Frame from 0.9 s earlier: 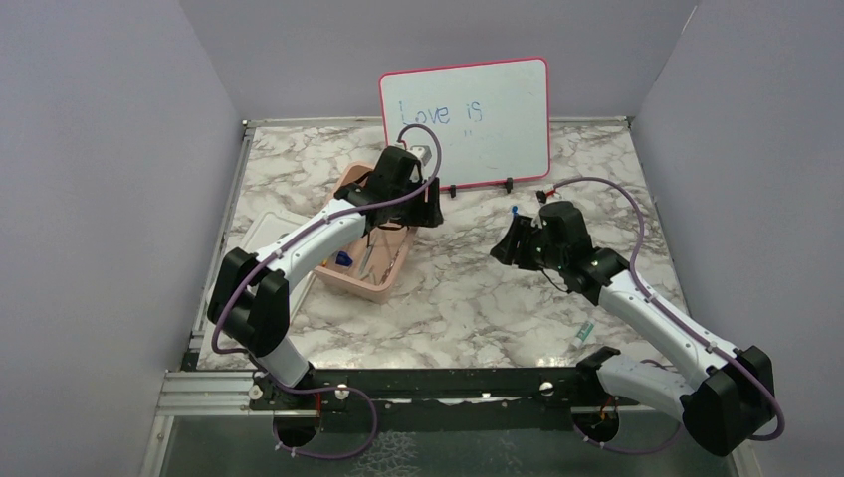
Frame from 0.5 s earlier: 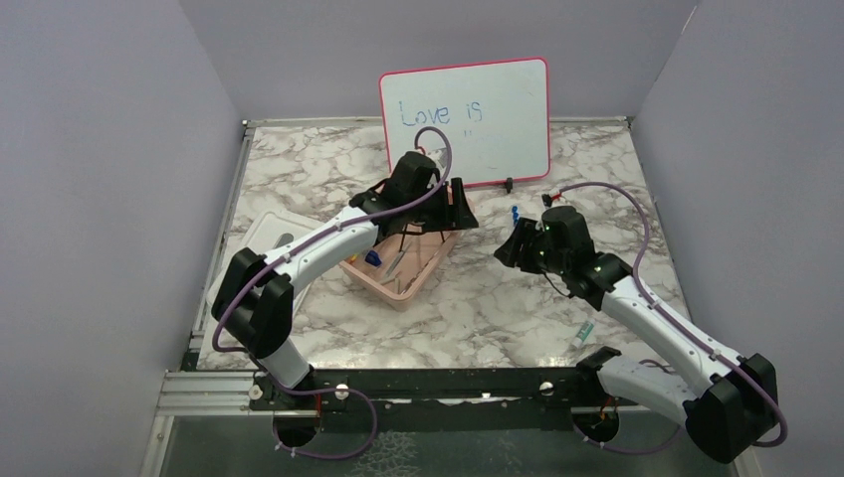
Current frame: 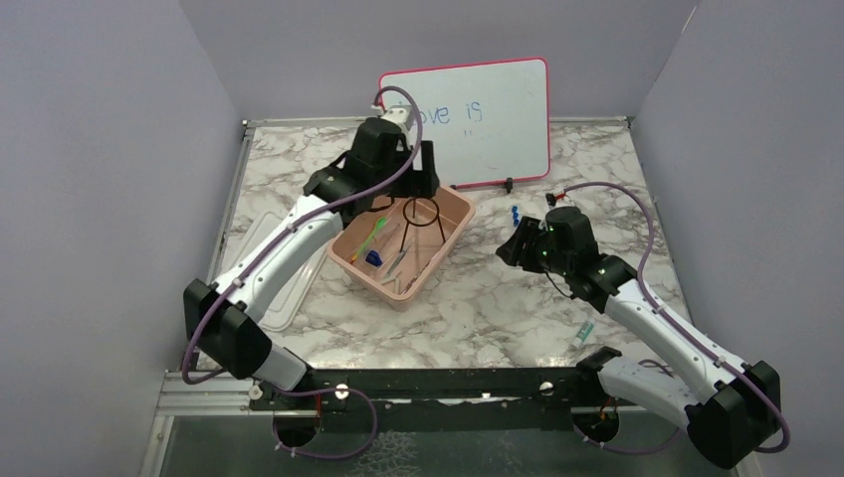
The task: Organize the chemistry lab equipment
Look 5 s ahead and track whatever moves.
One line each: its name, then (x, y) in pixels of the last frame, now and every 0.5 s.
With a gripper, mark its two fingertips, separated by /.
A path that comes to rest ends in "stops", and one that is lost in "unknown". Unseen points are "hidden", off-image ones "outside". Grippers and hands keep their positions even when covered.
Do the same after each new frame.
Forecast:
white lid with grey handle: (273, 269) (273, 269) (273, 269) (276, 268) (281, 264) (282, 264) (283, 261) (282, 233) (285, 198) (296, 184) (348, 203)
robot's left gripper: (401, 179)/(437, 181) (291, 231)/(317, 223) (306, 260)/(330, 250) (321, 255)/(327, 252) (311, 237)/(322, 234) (320, 245)/(325, 244) (319, 241)/(323, 240) (322, 208)/(326, 207) (317, 175)/(321, 176) (336, 167)/(341, 168) (393, 191)/(398, 193)
robot's right gripper: (499, 250)/(515, 254) (498, 252)/(513, 256) (498, 254)/(513, 257) (498, 255)/(513, 259) (499, 253)/(514, 257) (499, 255)/(514, 258) (496, 255)/(511, 258) (485, 242)/(498, 244) (472, 237)/(485, 239) (466, 233)/(480, 236) (474, 225)/(487, 228)

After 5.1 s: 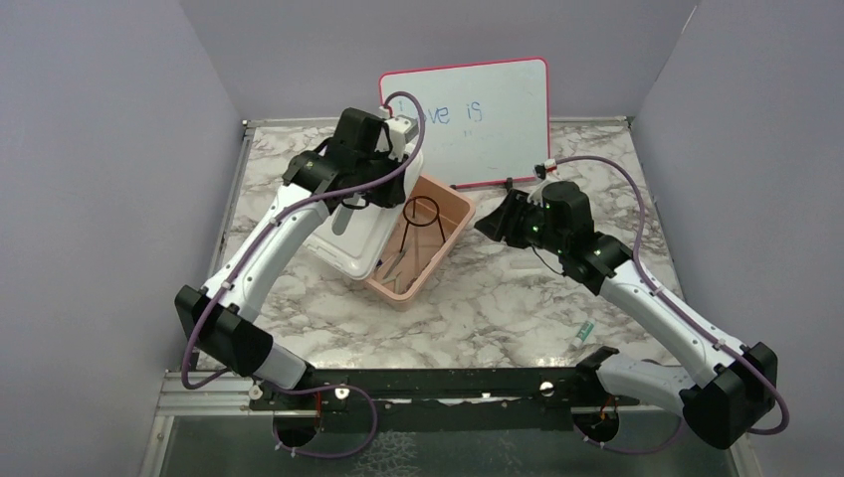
pink plastic bin with lab tools: (402, 236) (402, 236) (402, 236) (402, 236) (402, 236) (402, 236) (401, 234) (399, 233) (392, 234) (382, 237) (371, 241)
white lid with grey handle: (361, 209) (381, 228) (398, 233) (402, 231) (402, 231) (402, 231) (401, 229) (399, 227) (392, 229) (382, 232) (371, 236)
robot's left gripper: (399, 196)/(404, 198) (425, 224)/(429, 226) (447, 239)/(451, 241) (452, 224)/(466, 232) (391, 195)/(422, 202) (320, 204)/(352, 198) (322, 213)/(353, 207) (332, 217)/(355, 212) (314, 220)/(338, 214) (297, 203)/(336, 194) (269, 196)/(314, 188)
robot's right gripper: (476, 225)/(490, 228) (486, 226)/(500, 232) (491, 233)/(505, 239) (492, 234)/(506, 240) (474, 225)/(492, 229) (463, 197)/(484, 200) (468, 203)/(482, 204) (462, 202)/(470, 202) (432, 188)/(440, 188) (429, 185)/(444, 183) (541, 203)/(571, 206)

